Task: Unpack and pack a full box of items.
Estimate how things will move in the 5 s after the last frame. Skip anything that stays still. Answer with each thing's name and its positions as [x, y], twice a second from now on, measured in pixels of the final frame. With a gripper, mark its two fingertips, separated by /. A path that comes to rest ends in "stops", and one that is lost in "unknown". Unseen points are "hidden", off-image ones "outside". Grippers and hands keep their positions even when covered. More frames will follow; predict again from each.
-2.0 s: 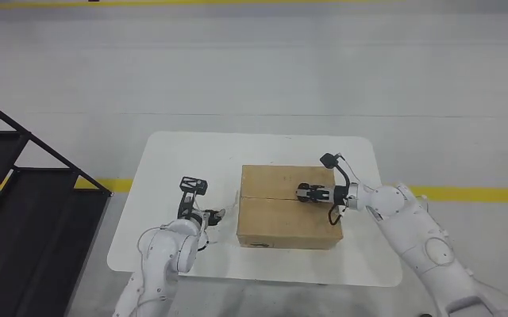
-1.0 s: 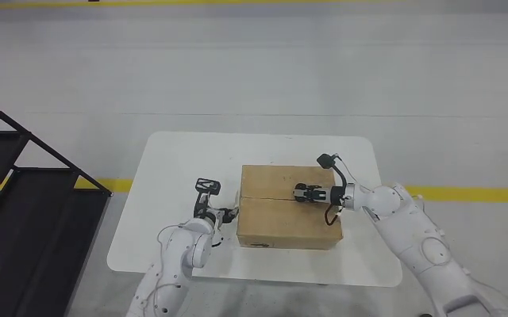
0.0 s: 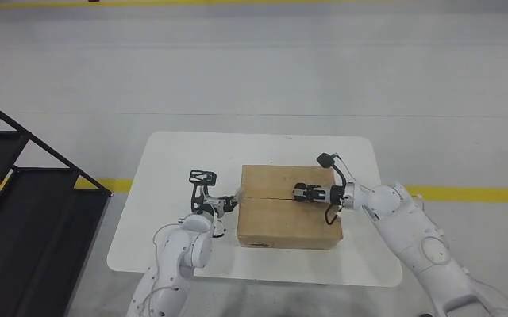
clear packing tape strip: [240, 194] [249, 195] [258, 194] [268, 194] [278, 194] [288, 193] stops
left gripper: [239, 196]/[237, 201] [256, 193]/[253, 198] [270, 191]/[268, 197] [287, 189]/[284, 195] [283, 188]/[280, 194] [271, 188]/[269, 194] [263, 187]/[261, 192] [257, 185]/[255, 190] stops
right gripper: [294, 189]/[294, 195] [308, 174]/[307, 179] [324, 172]/[324, 178] [337, 172]/[336, 178] [341, 175]/[341, 180] [345, 177]/[346, 183] [342, 181]/[344, 187] [334, 185]/[338, 192] [324, 187]/[329, 195] [313, 187]/[318, 194] [312, 187]/[315, 191]

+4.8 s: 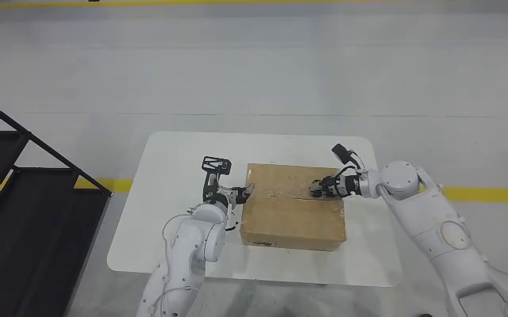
left gripper: [253, 184]/[251, 189] [253, 184]/[251, 189] [252, 183]/[250, 189] [244, 179]/[246, 191] [241, 176]/[246, 193] [245, 175]/[250, 193] [257, 182]/[261, 198] stops
right gripper: [310, 187]/[312, 192] [316, 186]/[318, 191] [328, 191]/[329, 196] [332, 194]/[334, 199] [332, 196]/[333, 201] [331, 196]/[333, 201] [330, 196]/[332, 201] [337, 185]/[341, 195] [339, 177]/[342, 187] [330, 180]/[330, 186] [315, 195]/[315, 201]

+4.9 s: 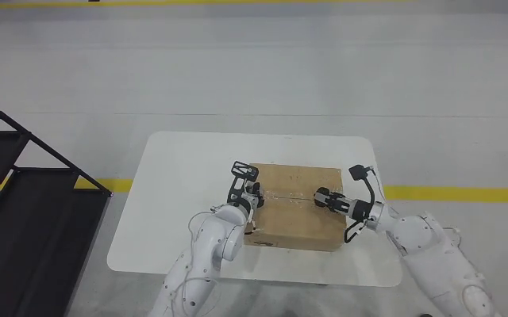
brown cardboard box: [295, 207] [295, 207] [295, 207] [295, 207] [295, 207] [295, 207] [279, 209] [264, 211] [254, 212] stops
clear packing tape strip: [294, 200] [294, 200] [294, 200] [294, 200] [294, 200] [294, 200] [279, 202] [264, 203] [255, 204] stops
left gripper: [258, 183]/[262, 199] [256, 183]/[260, 198] [256, 182]/[260, 198] [256, 181]/[260, 197] [252, 178]/[263, 181] [208, 169]/[241, 171] [196, 168]/[232, 171] [185, 168]/[222, 171] [175, 168]/[215, 172] [169, 168]/[212, 176] [163, 167]/[210, 179]
right gripper: [315, 195]/[315, 201] [316, 195]/[316, 201] [317, 195]/[317, 200] [318, 194]/[317, 200] [329, 178]/[326, 184] [379, 180]/[374, 186] [362, 183]/[356, 189] [345, 185]/[339, 191] [344, 189]/[338, 194] [367, 195]/[360, 199] [390, 201]/[383, 203]

